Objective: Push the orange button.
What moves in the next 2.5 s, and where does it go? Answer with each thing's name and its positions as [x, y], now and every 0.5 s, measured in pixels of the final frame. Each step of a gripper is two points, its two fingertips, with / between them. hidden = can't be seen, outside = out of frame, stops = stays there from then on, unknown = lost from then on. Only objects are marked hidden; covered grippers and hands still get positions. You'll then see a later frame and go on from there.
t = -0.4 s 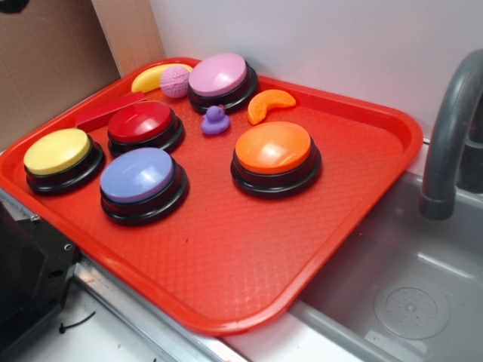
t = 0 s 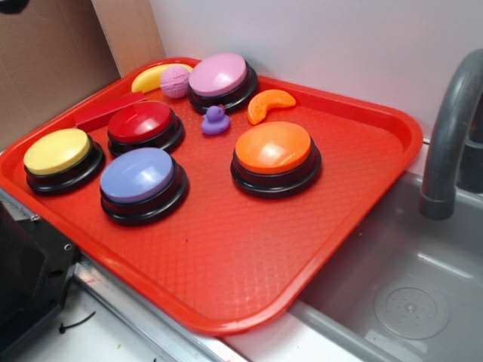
robot's right gripper: outside/[9, 19] [160, 57]/[182, 83] [248, 99]/[269, 132] [263, 128]/[284, 162] [245, 127]/[265, 161] [233, 97]/[254, 129]

